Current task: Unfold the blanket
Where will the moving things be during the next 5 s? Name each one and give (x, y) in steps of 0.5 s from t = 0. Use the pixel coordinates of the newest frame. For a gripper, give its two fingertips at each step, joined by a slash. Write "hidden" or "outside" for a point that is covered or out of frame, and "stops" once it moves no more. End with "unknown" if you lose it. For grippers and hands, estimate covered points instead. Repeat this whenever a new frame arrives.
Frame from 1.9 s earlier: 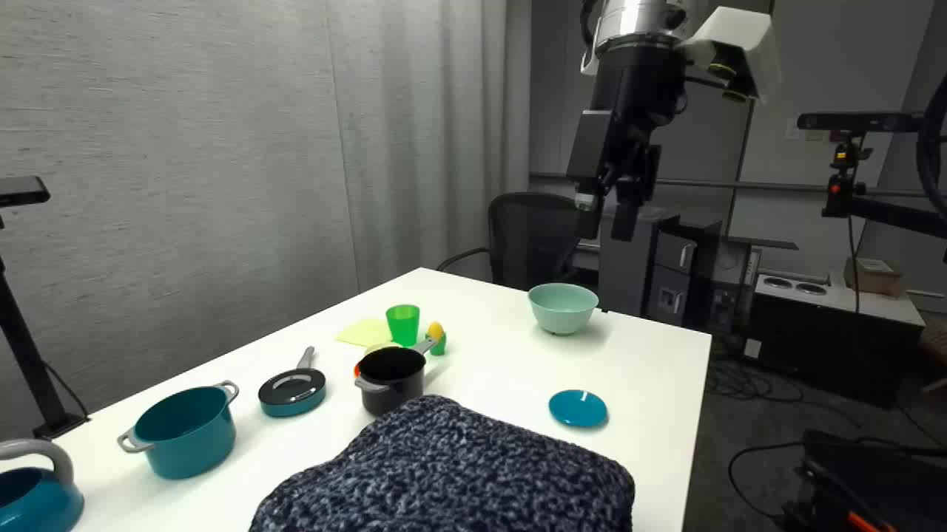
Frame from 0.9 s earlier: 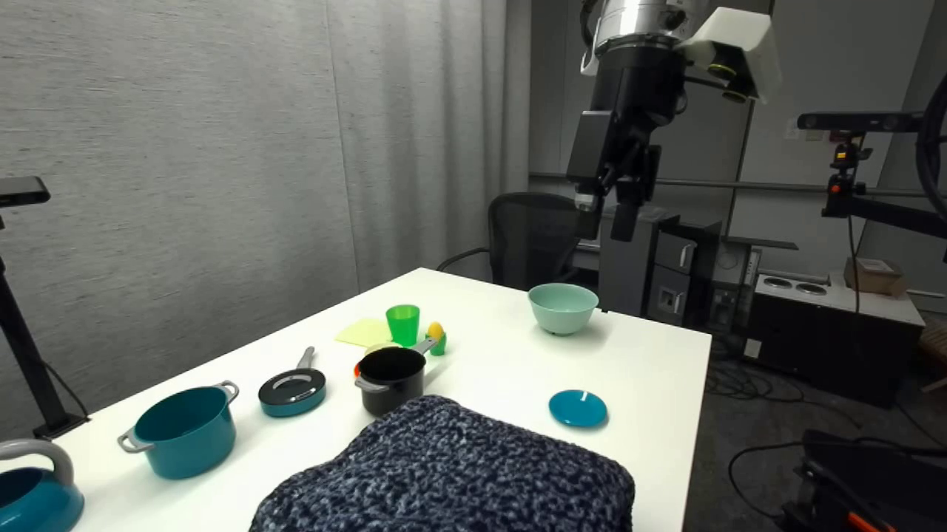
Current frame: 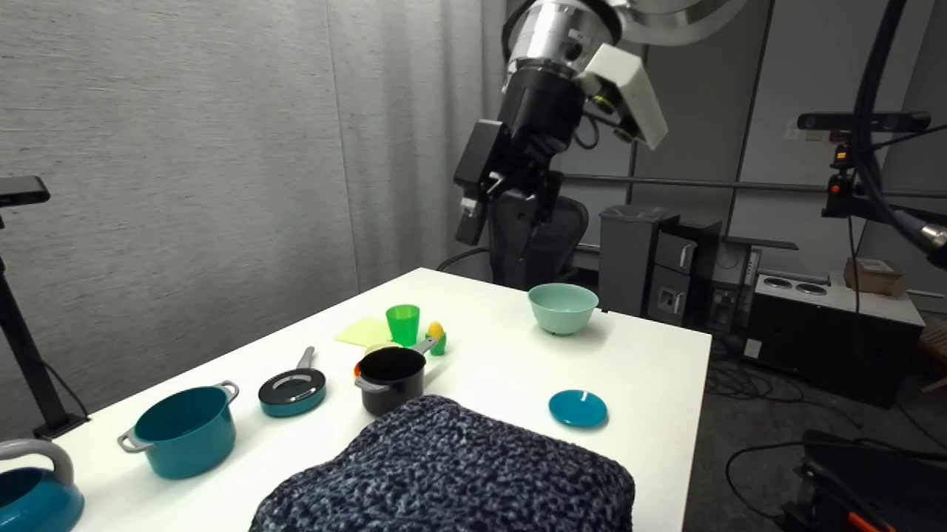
black robot gripper: (465, 242)/(513, 257) (416, 335)/(471, 329) (411, 340)/(465, 333) (390, 366)/(447, 353) (330, 431)/(397, 400) (280, 497)/(354, 442) (268, 531)/(347, 482) (289, 531)/(368, 503) (325, 531)/(373, 509) (348, 513)/(365, 503) (357, 471)/(369, 462)

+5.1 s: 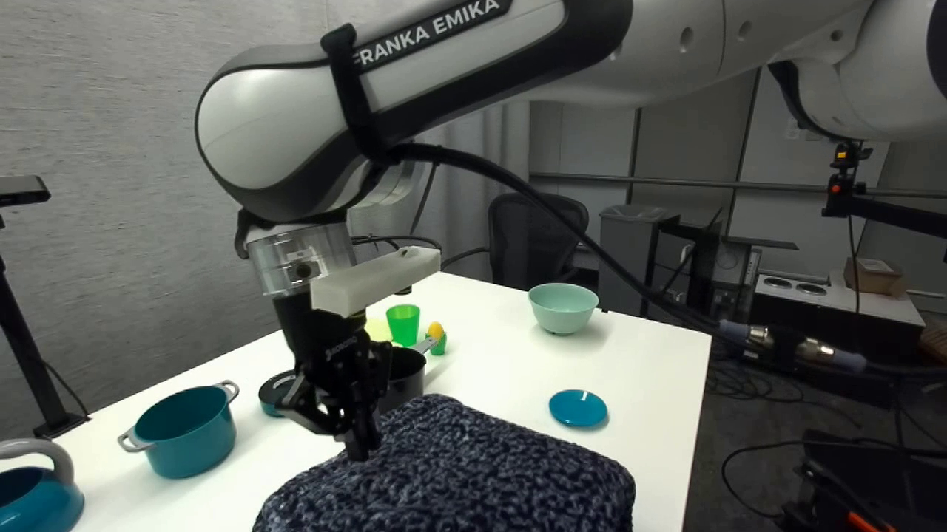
dark blue knitted blanket: (448, 488) (448, 488) (448, 488) (448, 488) (448, 488) (449, 487) (450, 487) (449, 478) (444, 456) (457, 448) (481, 453)
black robot gripper: (358, 458)/(371, 448) (281, 517)/(347, 472) (305, 531)/(400, 504) (319, 531)/(408, 506) (330, 531)/(395, 512) (346, 524)/(384, 516) (347, 501)/(367, 494) (351, 450)/(360, 443) (383, 361)/(390, 357) (459, 336)/(466, 335) (547, 335)/(554, 335)

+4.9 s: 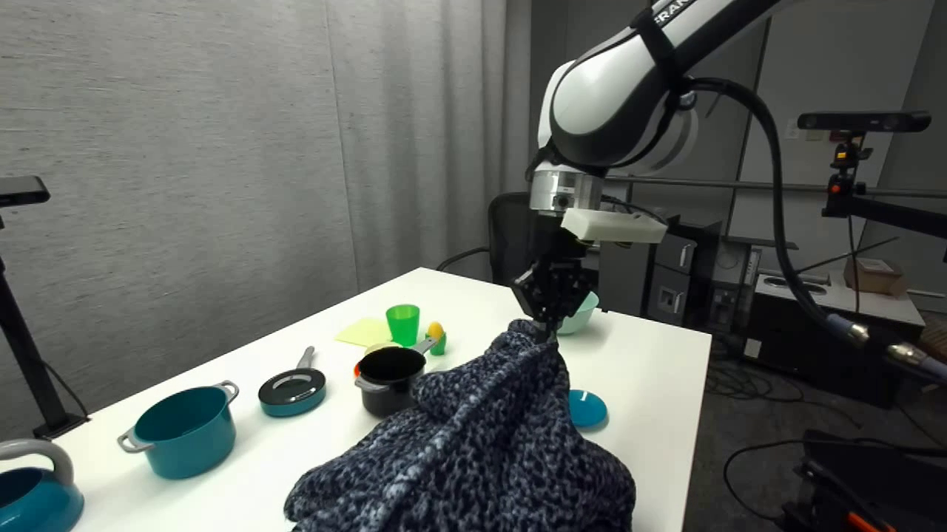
black robot gripper: (543, 337)/(550, 337) (569, 320)/(577, 320) (563, 307)/(570, 307) (572, 303)/(583, 303) (537, 311)/(565, 310) (378, 361)/(433, 356) (302, 429)/(371, 409) (293, 461)/(360, 423) (286, 513)/(346, 449) (293, 530)/(346, 456) (297, 531)/(350, 478)

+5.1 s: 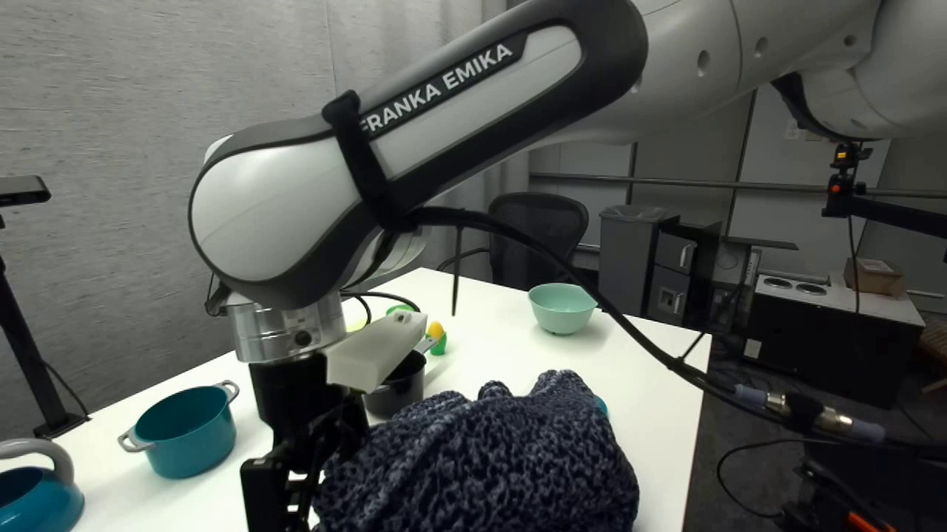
dark blue knitted blanket: (479, 465) (483, 465) (487, 462) (494, 456) (501, 450) (508, 443) (511, 437) (513, 432) (512, 435) (510, 440) (507, 445)
black robot gripper: (297, 531)/(351, 488) (328, 531)/(346, 516) (340, 483)/(350, 475) (401, 429)/(410, 424) (481, 377)/(490, 375) (559, 326)/(566, 328) (591, 301)/(599, 302) (601, 288)/(609, 288) (578, 291)/(592, 288) (541, 302)/(571, 299) (504, 312)/(551, 309)

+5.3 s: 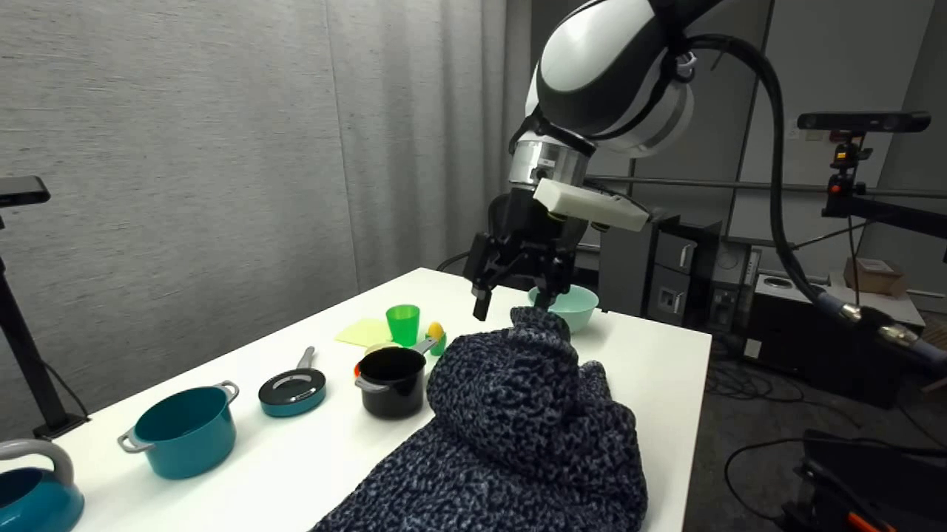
black robot gripper: (479, 319)/(537, 316) (501, 308)/(567, 326) (507, 252)/(564, 298) (497, 250)/(551, 305) (515, 273)/(584, 314) (533, 295)/(617, 322) (560, 303)/(641, 318) (562, 293)/(641, 309) (531, 293)/(599, 318) (508, 281)/(564, 319) (475, 264)/(536, 314)

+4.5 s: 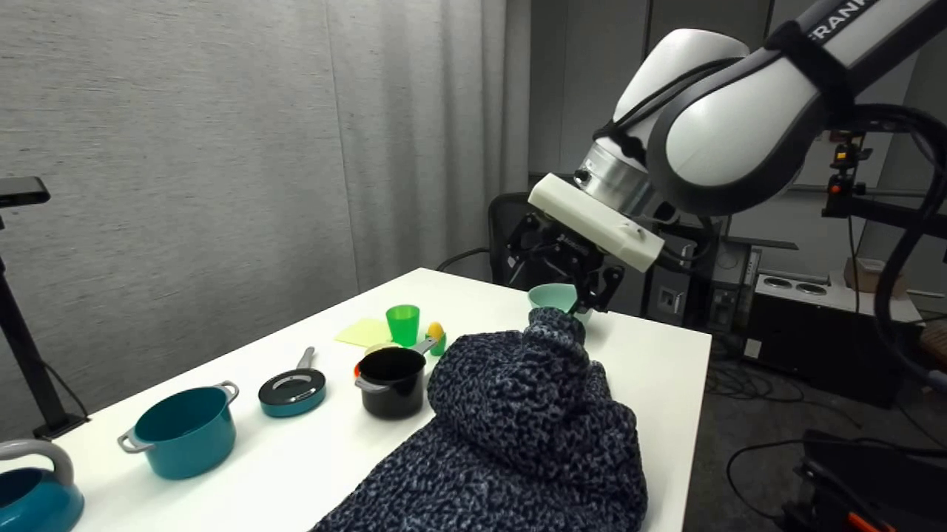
black robot gripper: (511, 282)/(567, 319) (475, 264)/(536, 315) (473, 262)/(537, 310) (484, 280)/(550, 321) (495, 299)/(563, 332) (506, 317)/(576, 343) (530, 325)/(578, 342) (555, 334)/(581, 342) (576, 334)/(586, 335) (587, 310)/(596, 311) (598, 297)/(605, 298)

